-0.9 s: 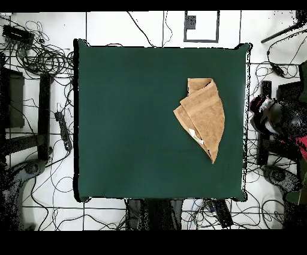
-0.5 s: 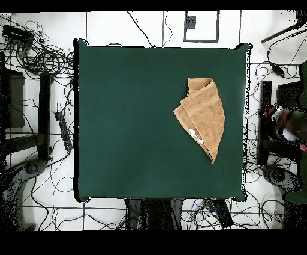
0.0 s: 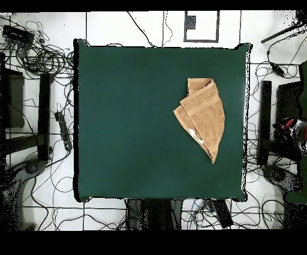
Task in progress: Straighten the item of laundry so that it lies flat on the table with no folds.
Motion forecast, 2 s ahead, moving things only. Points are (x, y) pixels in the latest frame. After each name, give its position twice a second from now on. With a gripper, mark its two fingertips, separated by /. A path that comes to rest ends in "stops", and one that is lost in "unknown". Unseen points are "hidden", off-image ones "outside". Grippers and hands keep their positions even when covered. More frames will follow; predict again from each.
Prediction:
gripper: (283, 127)/(291, 134) (286, 120)/(294, 127) (298, 115)/(306, 122) outside outside

